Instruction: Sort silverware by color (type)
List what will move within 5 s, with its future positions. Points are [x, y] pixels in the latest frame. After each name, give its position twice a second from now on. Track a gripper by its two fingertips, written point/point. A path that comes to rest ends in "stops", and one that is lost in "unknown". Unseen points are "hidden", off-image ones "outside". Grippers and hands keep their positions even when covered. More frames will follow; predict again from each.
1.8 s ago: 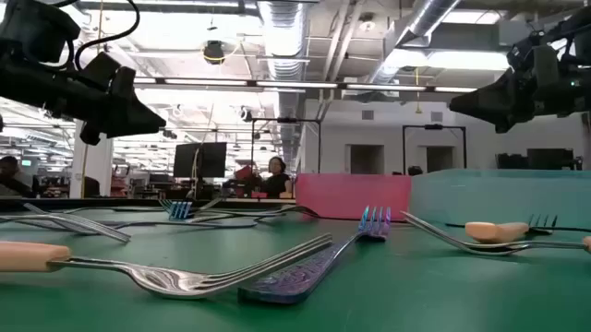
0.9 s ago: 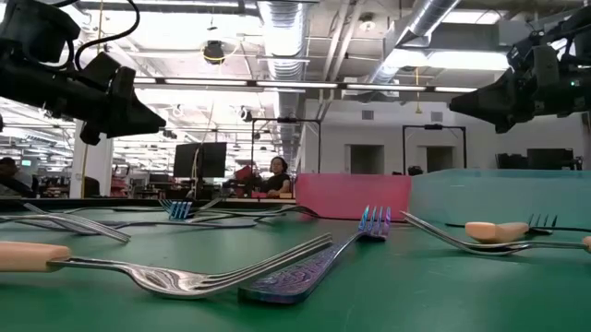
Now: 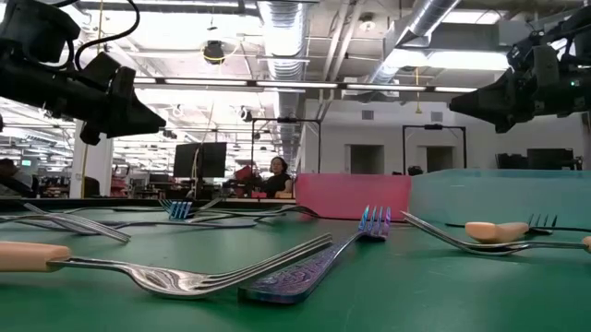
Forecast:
robot's left gripper: [159, 131]/[165, 125] [160, 131]/[166, 124] [172, 79]/[172, 64] [164, 67]/[162, 52] outside outside outside [194, 22]/[199, 6] [201, 35]/[207, 20] [200, 41]/[206, 26] [200, 41]/[206, 27]
robot's right gripper: [451, 107]/[449, 111] [451, 107]/[449, 111] [450, 87]/[448, 95] [451, 74]/[449, 84] outside/[464, 8] [515, 33]/[516, 46] outside outside [589, 201]/[589, 199] outside outside

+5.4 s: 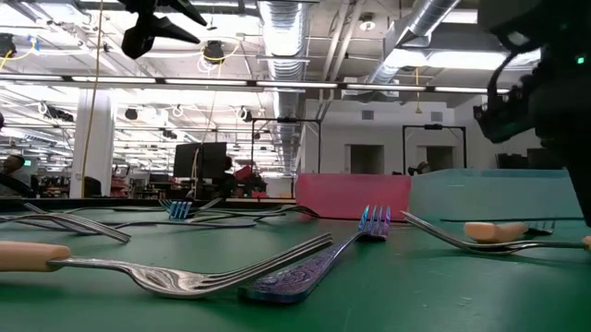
plain silver fork: [573, 219] [557, 147] [494, 78] [526, 106] [517, 149] [499, 161] hidden hidden hidden hidden hidden
robot's left gripper: [200, 42]/[206, 28] [197, 46]/[203, 33] [197, 46]/[203, 33] [196, 48]/[203, 34] [196, 50]/[203, 37] [192, 54]/[199, 42] stops
robot's right gripper: outside [572, 141]/[572, 142] [498, 80]/[498, 81] [537, 117]/[537, 117] [529, 155]/[529, 155] [502, 165]/[502, 165] [513, 188]/[513, 188] [519, 210]/[520, 210] [519, 222]/[519, 221] [517, 223]/[518, 221] [485, 200]/[490, 198]

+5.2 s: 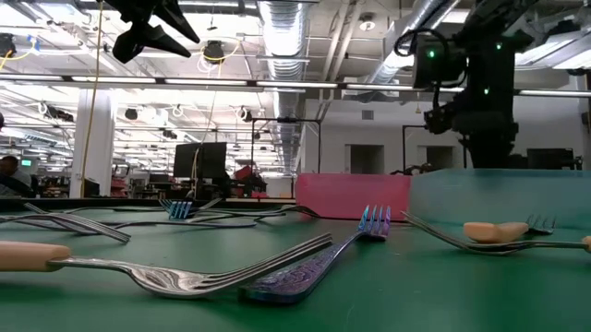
beige-handled fork: [513, 230] [513, 230] [513, 230] [513, 230] [517, 230] [536, 231] [555, 231] [565, 211] [471, 131] [382, 113] [369, 113]
robot's right gripper: [484, 188]/[488, 187] [421, 70]/[420, 82] [463, 56]/[443, 74] [510, 134]/[476, 144] [538, 213]/[493, 213] [536, 249]/[494, 245] [530, 252]/[512, 250] [500, 210]/[489, 212] [399, 115]/[399, 124] [336, 97]/[341, 105] [336, 110]/[342, 115]

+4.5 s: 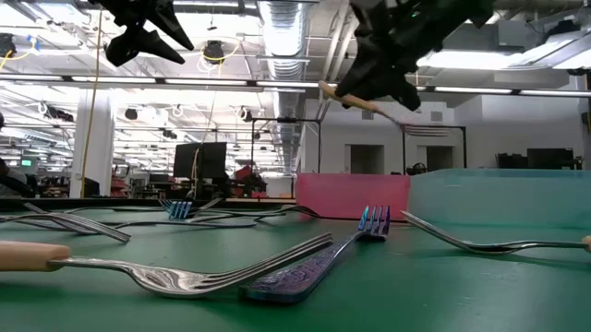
beige-handled fork: [382, 113] [369, 113] [356, 113] [338, 126] [339, 167] hidden hidden hidden hidden hidden hidden
robot's right gripper: [336, 97]/[341, 105] [336, 110]/[342, 115] [335, 98]/[341, 102] [317, 128]/[323, 130] [312, 161]/[318, 162] [314, 185]/[320, 186] [315, 201]/[321, 202] [321, 205]/[328, 206] [324, 206]/[334, 207] [323, 206]/[336, 207] [322, 207]/[338, 207]

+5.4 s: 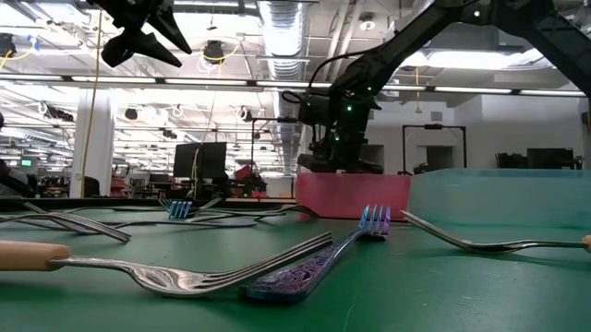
robot's right gripper: [324, 207]/[341, 208] [323, 199]/[339, 200] [305, 129]/[313, 132] [335, 72]/[338, 81] [315, 24]/[295, 38] [319, 62]/[288, 73] [350, 118]/[300, 120] [372, 183]/[324, 179] [363, 233]/[318, 223] [376, 245]/[330, 235] [390, 280]/[355, 271]

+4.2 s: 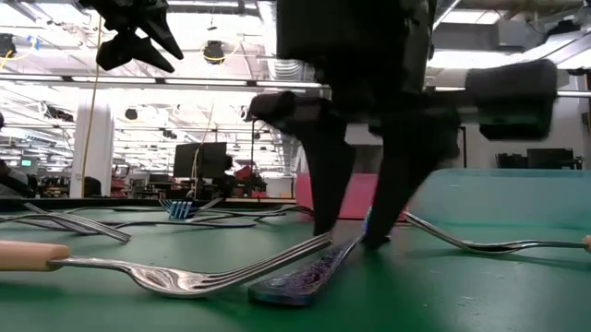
iridescent purple fork: [332, 256] [330, 256] [327, 256] [311, 249] [279, 234] [275, 191] [275, 159] [292, 152] [324, 138] [360, 131] [389, 131]
beige-handled fork: [111, 267] [111, 267] [111, 267] [116, 246] [111, 239] [99, 231] stops
robot's right gripper: [374, 245]/[328, 234] [390, 260]/[344, 250] [383, 278]/[361, 273] [372, 276]/[367, 275] [315, 228]/[313, 228] [290, 192]/[289, 191] [283, 153]/[282, 154] [304, 153]/[304, 153] [331, 140]/[332, 140] [365, 134]/[365, 134] [391, 130]/[391, 131]

